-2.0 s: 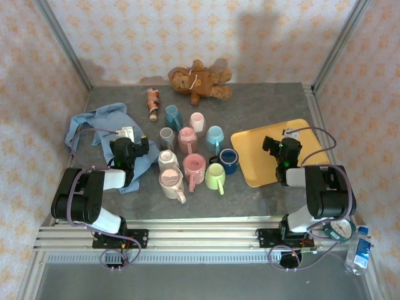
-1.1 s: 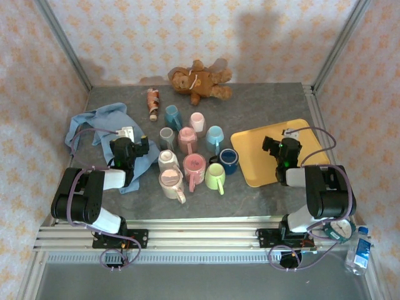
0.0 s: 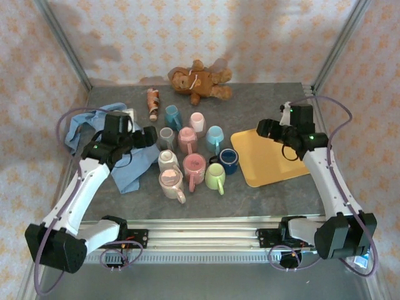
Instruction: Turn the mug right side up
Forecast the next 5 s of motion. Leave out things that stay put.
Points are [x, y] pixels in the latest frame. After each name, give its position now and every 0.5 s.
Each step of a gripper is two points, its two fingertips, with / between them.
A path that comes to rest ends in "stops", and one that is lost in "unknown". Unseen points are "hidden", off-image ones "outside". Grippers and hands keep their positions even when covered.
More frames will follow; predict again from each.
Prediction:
robot's left gripper: [133, 136]/[152, 132] [148, 136]/[164, 131] [154, 137]/[171, 133] [158, 137]/[175, 134] [159, 139]/[175, 136] [158, 136]/[175, 133] [160, 146]/[172, 144] [164, 147]/[172, 145] [163, 146]/[171, 145] [165, 146]/[168, 145] [164, 142]/[165, 142]
robot's right gripper: [261, 127]/[276, 131] [240, 136]/[253, 140] [238, 135]/[252, 140] [236, 136]/[249, 142] [235, 135]/[248, 142] stops

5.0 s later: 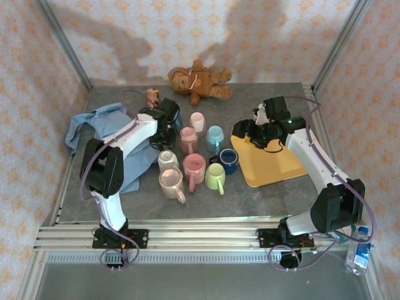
gray mug: [166, 136] hidden [157, 101] [163, 97] [175, 89] [177, 73] [178, 55] [179, 50] [179, 47] [179, 45] [174, 53]
robot's left gripper: [164, 142]/[166, 142] [160, 125]/[162, 125] [163, 115]/[164, 115] [170, 113]/[170, 113] [179, 94]/[179, 94] [181, 76]/[181, 76] [181, 60]/[181, 60] [182, 56]/[182, 57] [182, 55]/[182, 55] [181, 54]/[181, 54] [177, 65]/[180, 65]
robot's right gripper: [233, 134]/[245, 141] [232, 133]/[244, 139] [231, 129]/[241, 136] [230, 128]/[239, 135] [225, 110]/[228, 120] [221, 97]/[220, 108] [208, 83]/[203, 95] [205, 64]/[198, 74] [192, 62]/[185, 72] [190, 59]/[186, 64] [189, 62]/[187, 64]

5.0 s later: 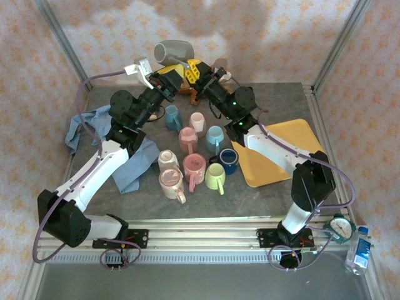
gray mug: [174, 53] [190, 60] [209, 79] [233, 101] [267, 112] [293, 122] [299, 121] stops
robot's left gripper: [176, 65]/[180, 66] [172, 73]/[181, 75] [165, 87]/[179, 88] [171, 97]/[186, 100] [187, 108]/[199, 113] [192, 109]/[204, 114] [191, 109]/[203, 113] [192, 110]/[204, 115] [190, 109]/[203, 114] [188, 112]/[201, 116] [180, 115]/[195, 119]
robot's right gripper: [189, 62]/[187, 64] [200, 67]/[199, 68] [213, 86]/[214, 86] [233, 112]/[235, 111] [264, 120]/[266, 120] [291, 130]/[292, 130] [295, 129]/[297, 129] [295, 124]/[296, 124] [293, 125]/[300, 126] [296, 123]/[308, 125] [297, 116]/[307, 121]

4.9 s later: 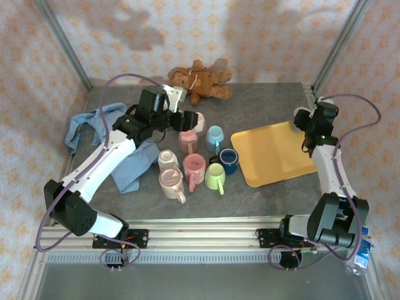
blue mug with red flower: [173, 118] [173, 118] [173, 118] [173, 118] [173, 118] [173, 118] [173, 118] [173, 118] [172, 118] [169, 118] [168, 111]
robot's left gripper: [182, 113]/[197, 117] [164, 127]/[180, 129] [161, 129]/[176, 125] [169, 123]/[179, 120] [171, 120]/[179, 117] [171, 122]/[178, 120] [171, 122]/[177, 120] [170, 123]/[175, 122] [171, 122]/[174, 122] [169, 123]/[171, 123] [168, 118]/[170, 117]
robot's right gripper: [302, 114]/[313, 119] [265, 127]/[274, 132] [240, 130]/[249, 134] [235, 126]/[242, 131] [235, 127]/[242, 131] [233, 127]/[240, 132] stops

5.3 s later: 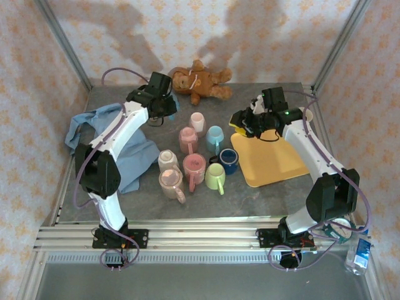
blue mug with red flower: [168, 101] [178, 86] [188, 71] [196, 59] [195, 58] [194, 58] [192, 62] [200, 72] [214, 86] [233, 101] [258, 117]
robot's left gripper: [167, 109]/[169, 109] [171, 93]/[173, 93] [180, 77]/[182, 76] [194, 71]/[196, 71] [194, 70]/[196, 69] [195, 70]/[197, 69] [188, 78]/[193, 76] [182, 84]/[194, 78] [178, 92]/[192, 90] [179, 97]/[194, 96] [183, 105]/[197, 105]
robot's right gripper: [230, 124]/[236, 129] [216, 107]/[219, 114] [207, 88]/[206, 96] [207, 75]/[204, 83] [201, 74]/[199, 79] [202, 72]/[200, 76] [199, 78]/[199, 80] [212, 81]/[213, 83] [222, 98]/[224, 99] [240, 111]/[242, 111] [265, 125]/[267, 125]

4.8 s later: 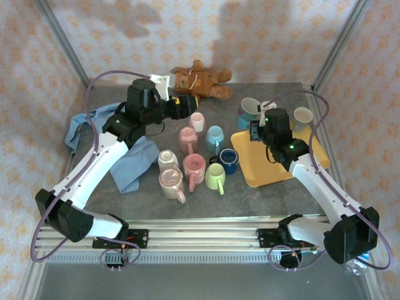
blue mug with red flower: [249, 114] [272, 121] [279, 124] [281, 122] stops
robot's left gripper: [182, 100]/[196, 100] [187, 109]/[201, 110] [199, 124]/[211, 128] [200, 125]/[212, 130] [200, 125]/[212, 130] [200, 125]/[211, 130] [198, 124]/[209, 130] [195, 125]/[207, 130] [177, 126]/[192, 129] [176, 142]/[189, 140] [181, 148]/[191, 146]
robot's right gripper: [254, 122]/[257, 122] [276, 130]/[278, 130] [282, 131]/[284, 132] [284, 129]/[286, 129] [285, 128]/[287, 128] [283, 129]/[289, 129] [283, 131]/[289, 131] [281, 128]/[290, 129] [274, 119]/[283, 121] [256, 130]/[263, 133] [247, 134]/[253, 138]

